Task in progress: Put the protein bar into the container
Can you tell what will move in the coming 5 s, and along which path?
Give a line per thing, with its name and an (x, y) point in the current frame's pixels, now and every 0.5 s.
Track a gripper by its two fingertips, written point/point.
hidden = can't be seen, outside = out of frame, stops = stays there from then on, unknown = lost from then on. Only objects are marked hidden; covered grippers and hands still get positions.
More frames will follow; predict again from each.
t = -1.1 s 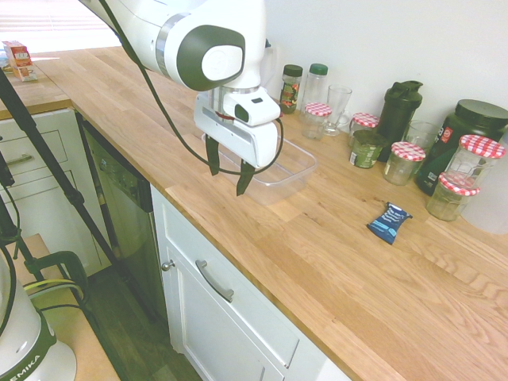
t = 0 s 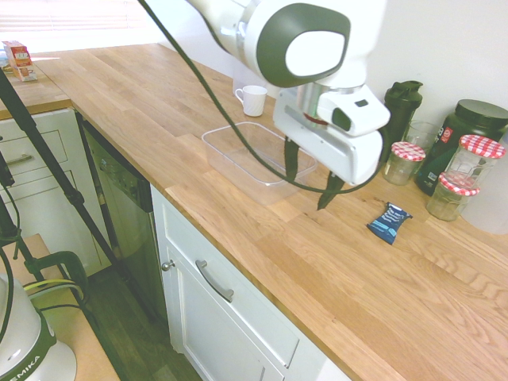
blue protein bar: (389, 223) (389, 223) (389, 223) (389, 223) (389, 223) (390, 223) (391, 223) (392, 223) (375, 203) (333, 165) (300, 152)
gripper: (325, 206)/(297, 180) (381, 210)/(350, 187) (407, 223)/(374, 201) (406, 234)/(373, 213) (403, 238)/(371, 216) (402, 243)/(371, 221) (401, 241)/(372, 221) (394, 237)/(376, 224) (376, 210)/(363, 202) (329, 172)/(316, 165) (296, 154)/(284, 149)

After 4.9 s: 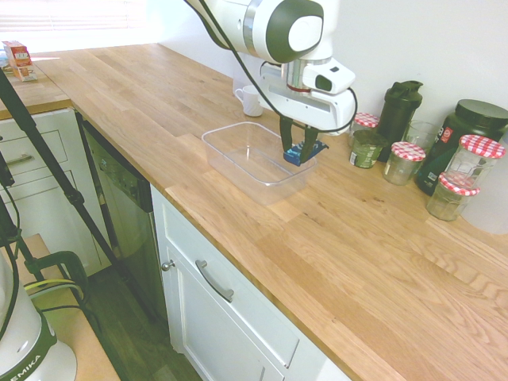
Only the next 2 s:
blue protein bar: (305, 152) (289, 151) (291, 164) (285, 171) (281, 173)
gripper: (303, 159)/(292, 154) (286, 155)/(275, 150) (289, 172)/(278, 167) (280, 183)/(269, 178) (278, 183)/(268, 178)

